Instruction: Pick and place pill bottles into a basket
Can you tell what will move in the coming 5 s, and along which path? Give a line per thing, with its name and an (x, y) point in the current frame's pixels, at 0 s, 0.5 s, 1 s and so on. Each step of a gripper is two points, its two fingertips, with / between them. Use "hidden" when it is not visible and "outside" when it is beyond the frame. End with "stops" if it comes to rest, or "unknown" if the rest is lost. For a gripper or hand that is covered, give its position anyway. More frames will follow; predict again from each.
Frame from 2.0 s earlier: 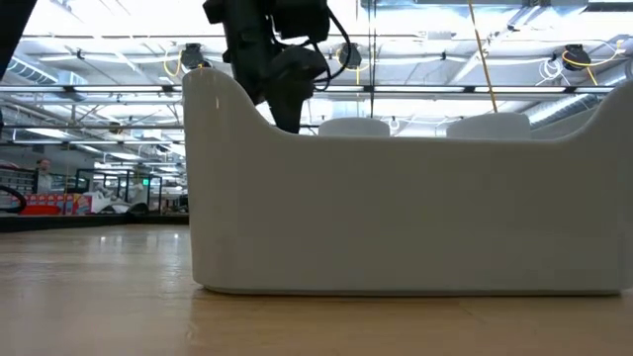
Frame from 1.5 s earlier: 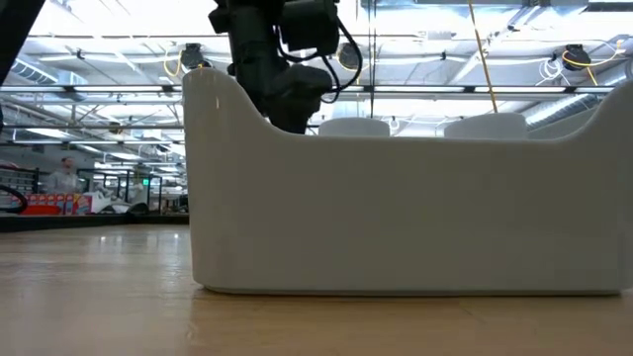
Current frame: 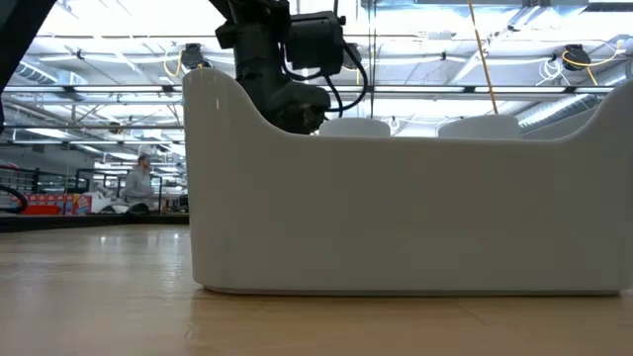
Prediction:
white plastic basket: (411, 193) (411, 193) (411, 193) (411, 193) (411, 193) (411, 193) (411, 193) (411, 193) (411, 193) (411, 193) (382, 194)
white pill bottle: hidden hidden hidden hidden (287, 0) hidden (281, 52) (277, 87) (277, 129) (274, 166) (266, 199)
large white pill bottle: (480, 197) (476, 198) (474, 198) (473, 198) (473, 198) (472, 198) (472, 198) (472, 198) (470, 198) (468, 198) (442, 198)
large white pill bottle: (355, 198) (355, 198) (355, 198) (355, 198) (355, 198) (355, 198) (355, 198) (355, 198) (355, 198) (355, 198) (337, 199)
robot's left gripper: (271, 197)/(287, 191) (269, 171)/(282, 162) (264, 89)/(276, 67) (249, 20)/outside outside outside (272, 45)/(283, 12) (257, 82)/(264, 56) (261, 123)/(268, 101) (262, 144)/(265, 126) (235, 177)/(235, 168)

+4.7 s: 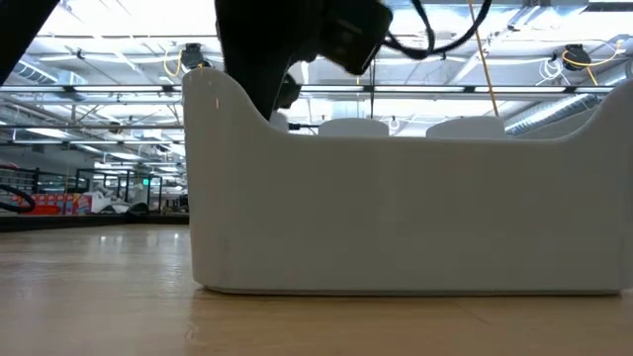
white plastic basket: (411, 193) (378, 194) (375, 194) stops
white pill bottle: (271, 178) (269, 202) stops
large white pill bottle: (467, 198) (435, 199) (431, 199) stops
large white pill bottle: (355, 198) (331, 199) (327, 199) stops
robot's left gripper: (251, 161)/(252, 148) (239, 177)/(241, 163) (235, 176)/(240, 147) (271, 74)/(284, 19) outside outside outside (184, 9)/outside stops
robot's right gripper: outside outside outside outside outside outside (302, 23)/(318, 49) (285, 120)/(302, 135) (280, 151)/(299, 165) (281, 174)/(300, 184) (284, 185)/(303, 193)

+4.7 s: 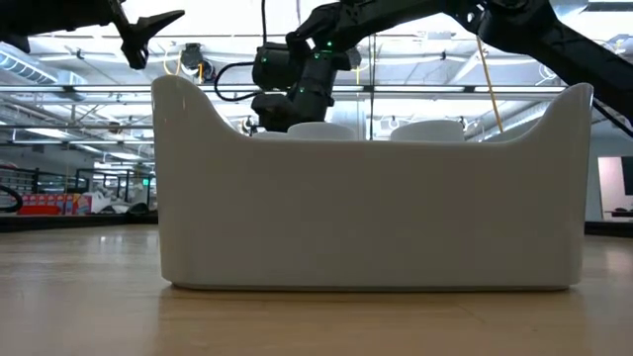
white pill bottle: hidden hidden hidden hidden hidden (278, 123) (311, 62) (345, 9) (354, 24) (345, 100) (356, 149)
robot's left gripper: (185, 9)/outside (185, 9)/outside (185, 9)/outside (185, 12)/outside (185, 13)/outside (184, 11)/outside (184, 3)/outside (184, 3)/outside (183, 1)/outside stops
robot's right gripper: (281, 178)/(301, 188) (285, 194)/(304, 202) (278, 196)/(297, 205) (281, 197)/(292, 203) (280, 184)/(292, 190) (282, 105)/(295, 114) (286, 20)/(298, 37) outside/(363, 17) (357, 10)/(363, 31) (346, 79)/(354, 96) (349, 113)/(356, 127)

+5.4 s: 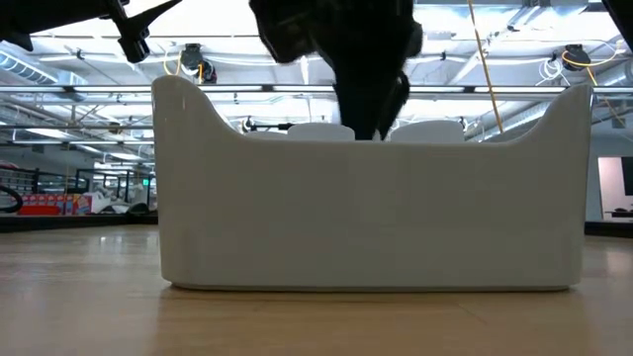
robot's left gripper: outside outside outside outside outside (175, 33)/outside (166, 46)/(123, 4) (165, 38)/outside (154, 23)/outside (144, 33)/outside (146, 33)/outside
robot's right gripper: (363, 171)/(369, 178) (355, 193)/(362, 199) (353, 190)/(362, 199) (360, 164)/(368, 178) (345, 16)/(359, 56) outside (412, 37)/(412, 69) (485, 47)/(472, 76) (504, 45)/(490, 69) (505, 66)/(493, 88) (510, 64)/(495, 87)

